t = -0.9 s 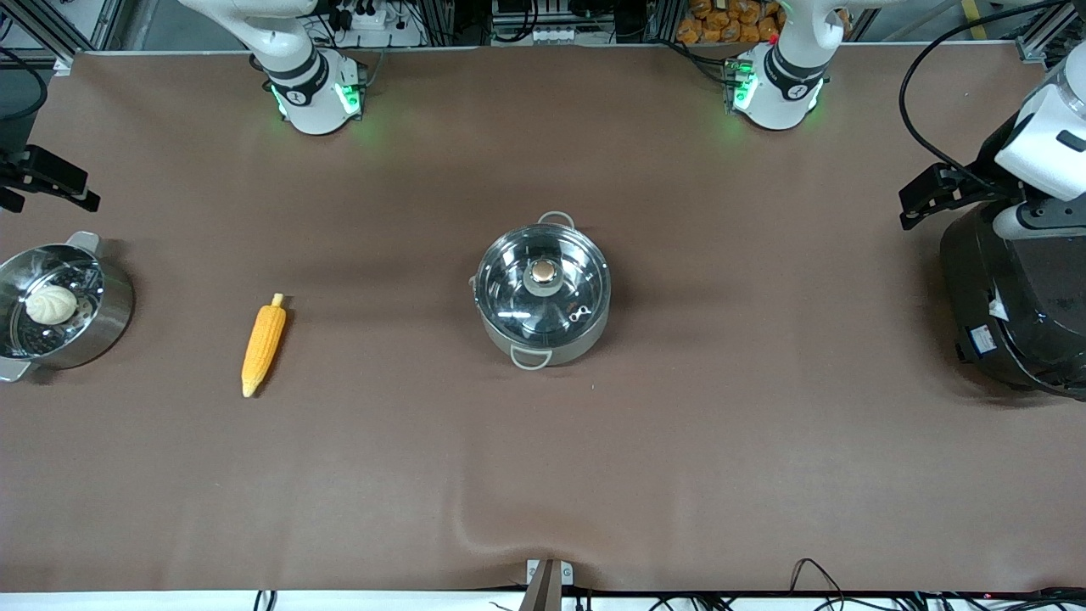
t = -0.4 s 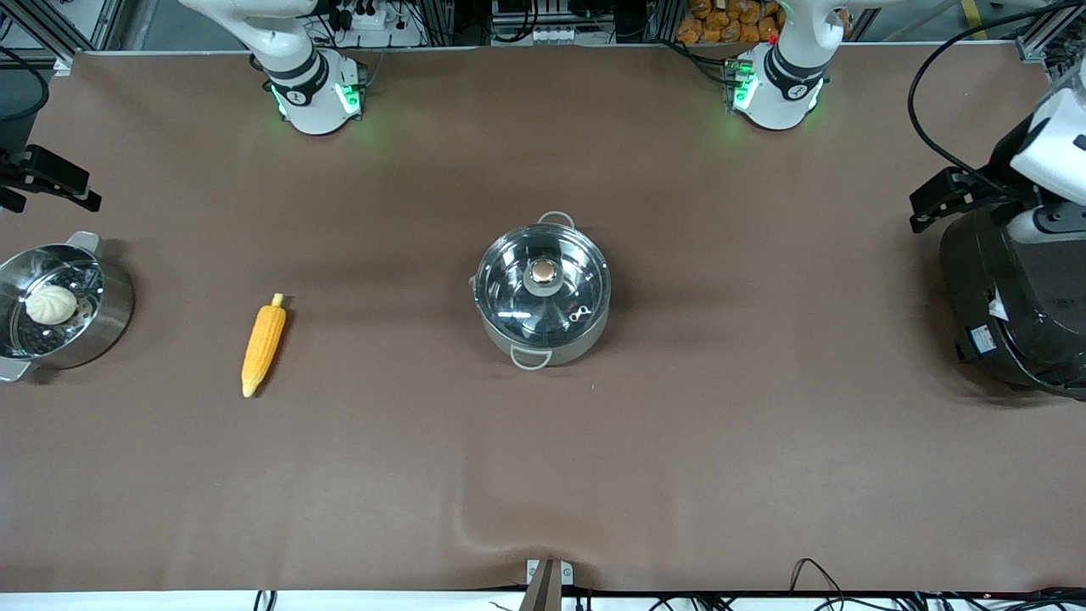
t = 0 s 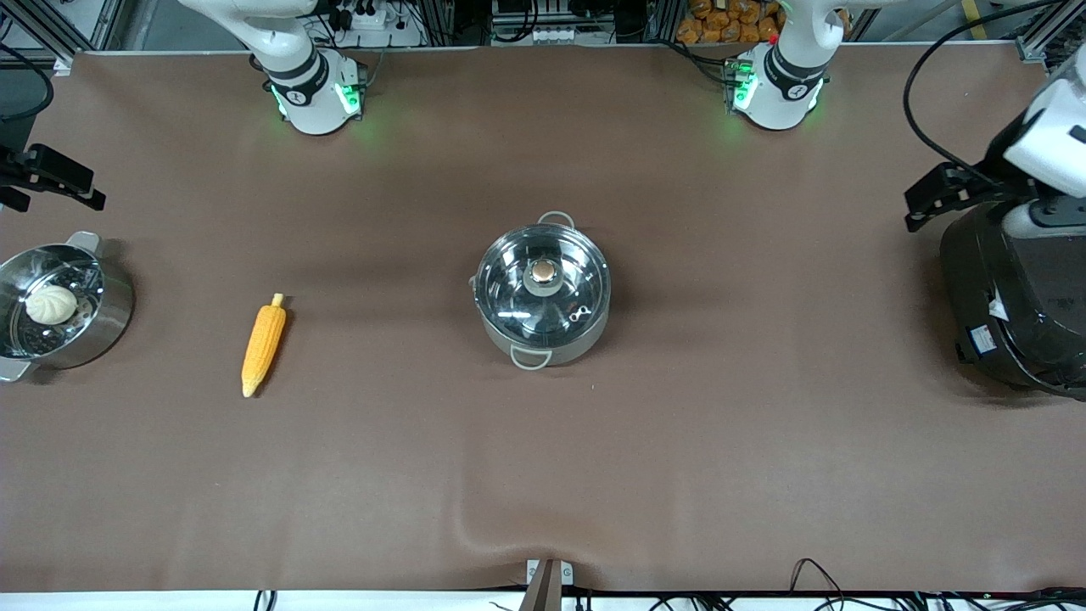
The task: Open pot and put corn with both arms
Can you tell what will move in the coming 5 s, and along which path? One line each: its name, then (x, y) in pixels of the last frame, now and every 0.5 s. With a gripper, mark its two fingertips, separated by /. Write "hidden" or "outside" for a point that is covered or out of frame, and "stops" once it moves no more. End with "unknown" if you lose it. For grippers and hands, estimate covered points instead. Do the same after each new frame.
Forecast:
glass pot lid: (543, 283) (543, 283) (543, 283) (543, 283) (543, 283) (543, 283) (543, 283) (545, 283) (561, 282) (708, 287) (841, 317)
yellow corn cob: (263, 346) (263, 346) (263, 346) (263, 346) (263, 346) (263, 346) (263, 346) (263, 346) (263, 346) (266, 346) (298, 340)
robot's left gripper: (910, 227)/(986, 222) (774, 232)/(843, 226) (600, 271)/(656, 252) (537, 283)/(585, 261) (524, 283)/(569, 262) (519, 282)/(563, 261) (523, 282)/(560, 264) (530, 281)/(553, 270) (544, 276)/(568, 263) (709, 281)/(740, 269) (841, 318)/(871, 313)
robot's right gripper: (32, 206)/(101, 205) (41, 212)/(110, 209) (171, 292)/(228, 281) (205, 338)/(253, 332) (217, 352)/(261, 353) (238, 341)/(280, 347) (232, 343)/(275, 349) (239, 334)/(281, 340) (244, 332)/(284, 337) (259, 334)/(279, 337) (279, 330)/(297, 330)

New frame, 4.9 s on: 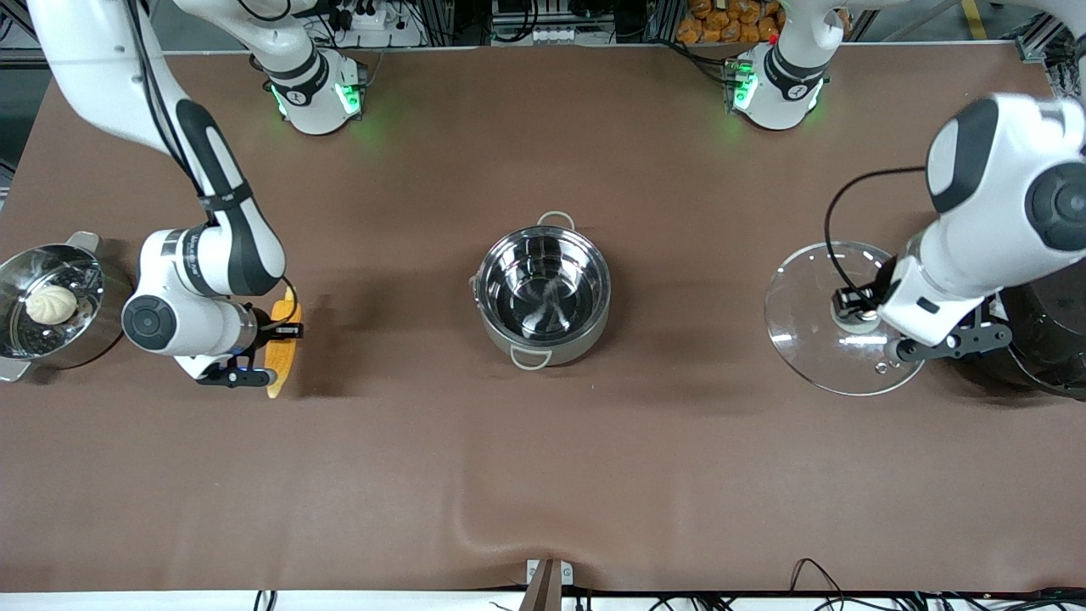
glass pot lid: (845, 317) (820, 316) (797, 316) stops
yellow corn cob: (282, 345) (375, 318) (468, 291) (506, 288) (540, 285) stops
robot's left gripper: (842, 312)/(873, 307) (812, 318)/(837, 313) (795, 312)/(818, 308) (787, 312)/(812, 308) (808, 321)/(857, 315) (906, 284)/(973, 272) (937, 243)/(1011, 231) (927, 255)/(998, 243) (926, 254)/(998, 243) stops
robot's right gripper: (277, 331)/(294, 331) (328, 320)/(348, 318) (455, 275)/(476, 272) (511, 274)/(530, 269) (520, 273)/(538, 266) (520, 279)/(538, 271) (523, 282)/(544, 271) (512, 286)/(556, 271) (403, 301)/(458, 296) (228, 331)/(286, 327) (159, 272)/(219, 272)

